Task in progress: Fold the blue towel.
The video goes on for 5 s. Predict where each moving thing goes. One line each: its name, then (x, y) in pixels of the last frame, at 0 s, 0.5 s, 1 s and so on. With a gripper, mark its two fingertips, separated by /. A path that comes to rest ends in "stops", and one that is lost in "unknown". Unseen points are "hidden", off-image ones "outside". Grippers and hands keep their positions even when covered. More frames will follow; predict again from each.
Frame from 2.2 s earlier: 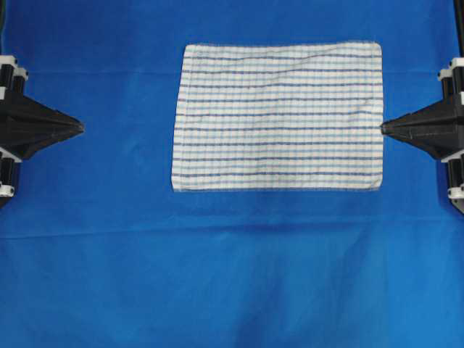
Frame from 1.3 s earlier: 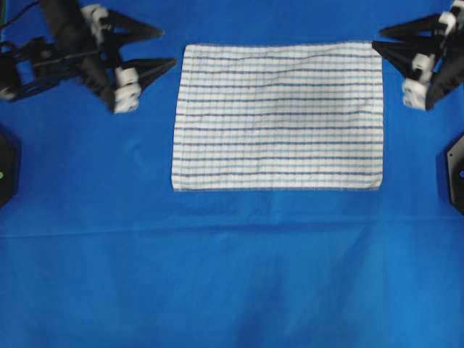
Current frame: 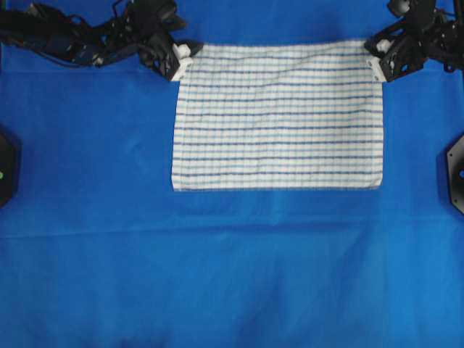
blue-striped white towel: (279, 116) (279, 115) (280, 107) (279, 110) (279, 126) (278, 143) stops
robot's left gripper: (190, 25)/(205, 46) (199, 39)/(201, 41) (197, 22)/(199, 25) (193, 32)/(194, 35) (187, 72)/(188, 76) (185, 129)/(186, 132) (184, 140)/(184, 144) (182, 125)/(186, 161) (180, 91)/(189, 128) (181, 85)/(192, 120) (179, 86)/(190, 116)
robot's right gripper: (367, 53)/(388, 36) (372, 50)/(383, 41) (377, 35)/(388, 26) (372, 44)/(382, 34) (379, 83)/(388, 71) (374, 134)/(381, 121) (372, 152)/(378, 139) (367, 167)/(382, 132) (370, 134)/(390, 101) (373, 123)/(395, 91) (367, 126)/(390, 97)

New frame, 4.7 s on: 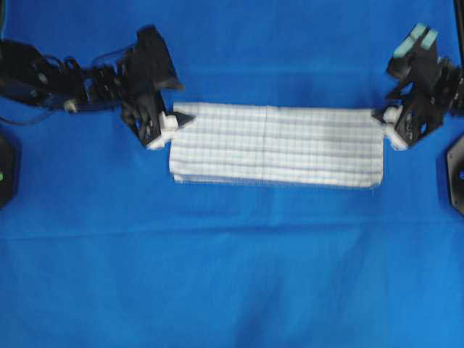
blue-striped white towel: (277, 145) (277, 144) (277, 144) (281, 124) (289, 110) (297, 102) (302, 86) (312, 108) (323, 113) (316, 118) (293, 122)
robot's left gripper: (185, 86)/(196, 119) (180, 90)/(188, 113) (186, 108)/(187, 112) (186, 94)/(187, 98) (187, 94)/(188, 98) (218, 149)/(218, 154) (267, 196)/(266, 202) (318, 199)/(318, 205) (366, 206)/(366, 211) (312, 201)/(312, 206) (290, 199)/(290, 206)
robot's right gripper: (370, 123)/(392, 93) (368, 124)/(387, 98) (371, 117)/(379, 106) (374, 95)/(383, 83) (390, 78)/(399, 65) (367, 44)/(377, 31) outside outside (353, 1)/outside (288, 8)/outside (268, 18)/(276, 5)

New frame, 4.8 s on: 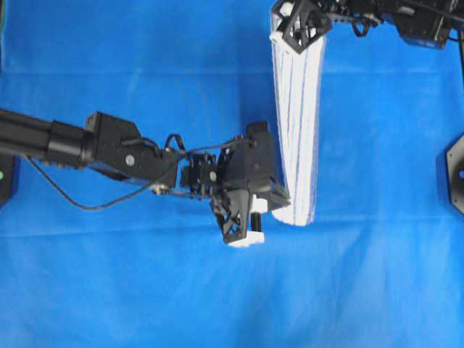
blue-striped white towel: (298, 121) (287, 122) (278, 123) stops
robot's left gripper: (291, 200)/(291, 205) (287, 183)/(289, 215) (255, 133)/(256, 168) (205, 72)/(211, 107) (191, 68)/(198, 103) (218, 23)/(236, 70) (238, 9)/(259, 46) (242, 9)/(263, 42) (257, 32)/(258, 35) (257, 17)/(259, 19) (253, 21)/(254, 23)
robot's right gripper: (271, 13)/(280, 1) (264, 24)/(275, 7) (278, 34)/outside (339, 68)/(357, 24) (345, 87)/(361, 43) (334, 56)/(358, 14) (312, 41)/(337, 9) (306, 43)/(331, 14) (311, 37)/(320, 26) (311, 27)/(320, 16) (313, 25)/(322, 13)

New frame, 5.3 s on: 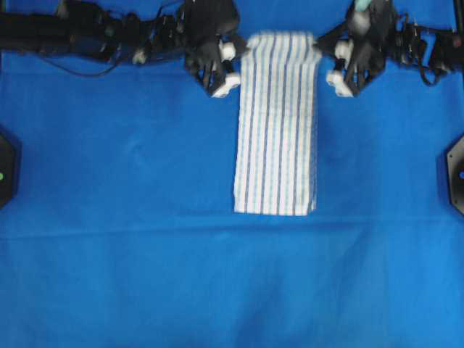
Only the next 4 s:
blue-striped white towel: (278, 123) (277, 147) (276, 161) stops
robot's left gripper: (252, 46)/(253, 49) (251, 109)/(252, 112) (244, 162)/(244, 165) (241, 172)/(241, 176) (243, 178)/(243, 186) (237, 161)/(236, 193) (180, 141)/(177, 177) (111, 127)/(107, 164) unknown
robot's right gripper: (313, 51)/(321, 37) (316, 120)/(321, 104) (315, 172)/(317, 156) (307, 184)/(310, 168) (305, 193)/(308, 177) (302, 200)/(308, 161) (353, 173)/(357, 125) (400, 161)/(403, 112) unknown

